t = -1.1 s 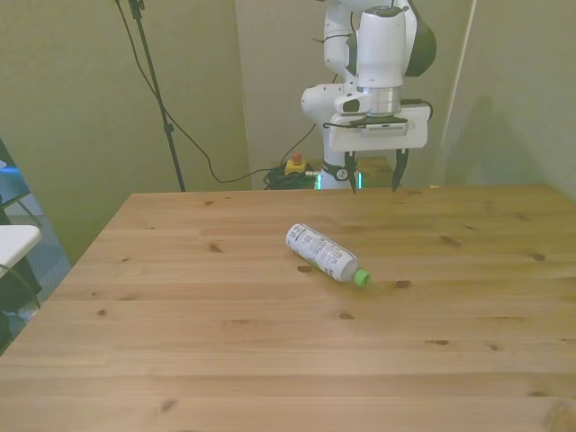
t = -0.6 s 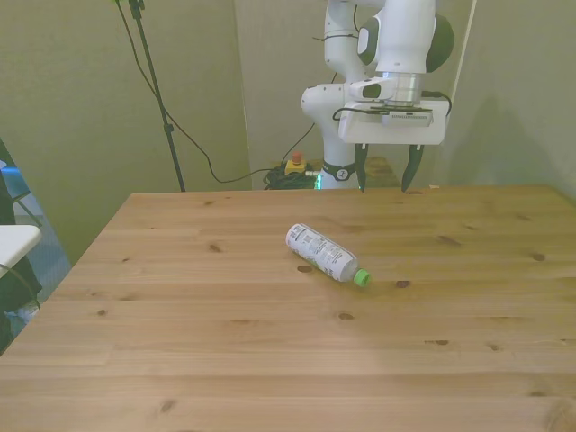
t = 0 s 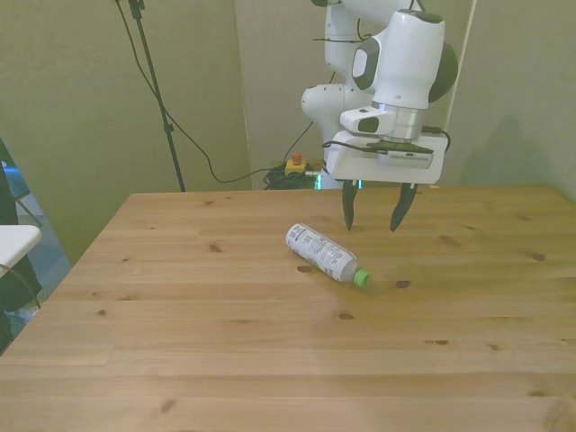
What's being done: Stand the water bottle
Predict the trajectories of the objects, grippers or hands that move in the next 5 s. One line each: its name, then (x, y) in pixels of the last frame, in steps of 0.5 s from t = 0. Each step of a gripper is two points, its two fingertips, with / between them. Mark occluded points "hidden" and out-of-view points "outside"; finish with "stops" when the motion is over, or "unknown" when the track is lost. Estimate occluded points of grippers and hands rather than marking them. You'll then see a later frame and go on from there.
white water bottle with green cap: (325, 255) (325, 255) (325, 255) (325, 255) (325, 255) (325, 255) (340, 257) (366, 268) (388, 288) (432, 306) (454, 315)
gripper: (350, 225)/(390, 226) (353, 256)/(391, 253) (339, 272)/(375, 266) (340, 287)/(376, 280) (347, 290)/(376, 284) (353, 286)/(367, 284) (355, 289)/(368, 288) (376, 271)/(393, 275) (398, 243)/(416, 248) (444, 266)/(464, 270) (467, 277)/(488, 279)

